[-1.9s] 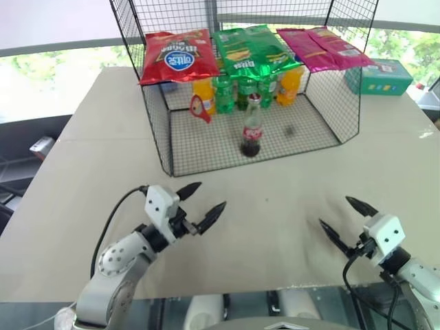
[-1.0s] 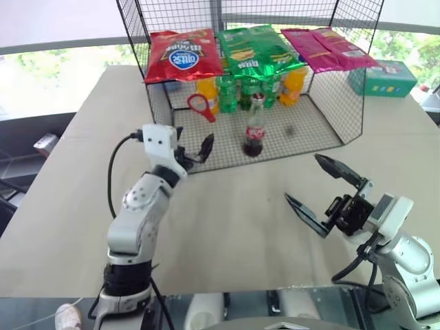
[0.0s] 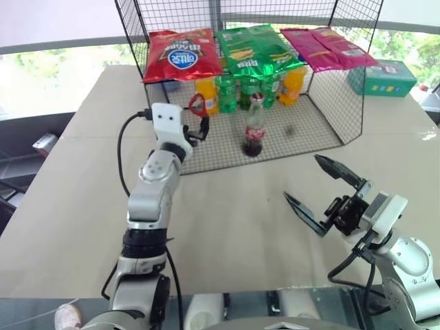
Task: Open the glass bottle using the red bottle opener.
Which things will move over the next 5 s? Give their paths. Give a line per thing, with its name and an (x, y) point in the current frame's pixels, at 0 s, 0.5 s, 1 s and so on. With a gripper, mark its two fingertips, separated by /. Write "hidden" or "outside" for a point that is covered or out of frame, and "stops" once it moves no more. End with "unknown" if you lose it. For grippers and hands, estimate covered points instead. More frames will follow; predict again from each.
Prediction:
red bottle opener: (199, 107) (205, 107) (214, 105) (214, 108) (230, 150) (243, 170) (249, 176) (286, 162) (305, 148) (311, 148) (321, 161)
glass cola bottle: (254, 128) (254, 128) (255, 128) (252, 128) (251, 128) (251, 127) (250, 127) (252, 128) (256, 127) (257, 127) (259, 143)
red bottle cap: (257, 96) (258, 96) (258, 96) (255, 96) (254, 96) (253, 96) (253, 96) (255, 96) (260, 95) (262, 95) (260, 110)
left gripper: (177, 111)/(207, 115) (197, 107)/(205, 108) (208, 104)/(213, 106) (205, 107)/(210, 109) (218, 146)/(221, 150) (232, 164)/(235, 168) (231, 167)/(236, 182) (218, 141)/(236, 166) (236, 124)/(257, 146) (251, 116)/(271, 132) (260, 133)/(276, 152)
right gripper: (283, 191)/(314, 155) (283, 192)/(314, 157) (281, 191)/(311, 161) (269, 199)/(291, 171) (246, 193)/(257, 165) (238, 195)/(242, 184) (240, 199)/(243, 192) (274, 177)/(278, 173) (291, 162)/(296, 159) (296, 163)/(301, 159) (306, 174)/(311, 170)

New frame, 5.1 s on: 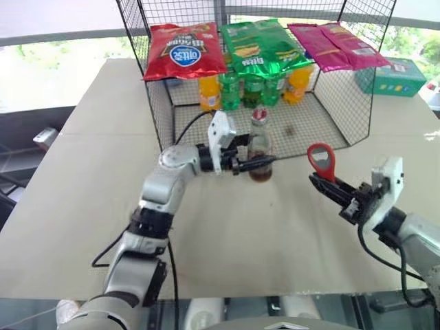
red bottle opener: (323, 164) (315, 182) (309, 181) (309, 175) (298, 165) (284, 167) (283, 168) (282, 168) (281, 168) (280, 166) (280, 164)
glass cola bottle: (260, 147) (252, 186) (252, 190) (252, 190) (253, 189) (255, 190) (259, 195) (254, 195) (253, 194) (253, 197) (254, 199)
red bottle cap: (260, 113) (255, 157) (256, 166) (255, 165) (259, 163) (260, 163) (269, 171) (258, 171) (257, 171) (257, 170) (258, 176)
left gripper: (261, 137)/(276, 157) (252, 171)/(268, 195) (253, 163)/(267, 199) (256, 157)/(265, 188) (256, 161)/(265, 180) (258, 162)/(266, 179) (265, 168)/(275, 190) (254, 169)/(264, 192) (258, 165)/(269, 184) (258, 164)/(268, 184) (262, 164)/(270, 197)
right gripper: (309, 177)/(313, 173) (302, 195)/(307, 190) (298, 193)/(302, 188) (298, 187)/(302, 182) (288, 176)/(295, 170) (278, 175)/(288, 170) (277, 176)/(287, 171) (275, 176)/(285, 171) stops

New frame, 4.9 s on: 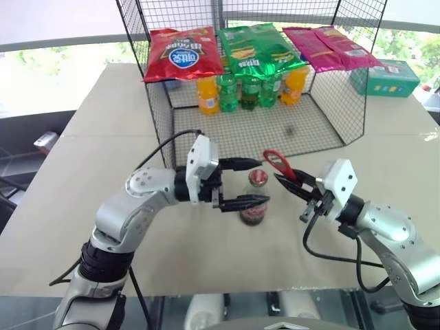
red bottle opener: (280, 164) (281, 163) (276, 171) (269, 176) (264, 177) (258, 175) (261, 176) (272, 167) (286, 154) (300, 141) (312, 173)
red bottle cap: (258, 176) (257, 175) (257, 174) (255, 175) (253, 175) (251, 174) (255, 174) (264, 164) (276, 147) (289, 131) hidden
left gripper: (263, 163)/(270, 198) (257, 168)/(267, 192) (255, 170)/(266, 190) (254, 171)/(264, 191) (251, 171)/(261, 190) (246, 170)/(255, 188) (250, 170)/(259, 189) (253, 171)/(263, 190) (255, 171)/(266, 191) (256, 171)/(269, 192) (259, 170)/(269, 197)
right gripper: (274, 173)/(284, 168) (275, 171)/(284, 165) (279, 177)/(278, 164) (276, 183)/(272, 165) (270, 183)/(268, 164) (264, 179)/(265, 162) (268, 170)/(269, 160) (277, 162)/(278, 151) (291, 154)/(292, 141) (305, 146)/(306, 131) (304, 171)/(315, 158)

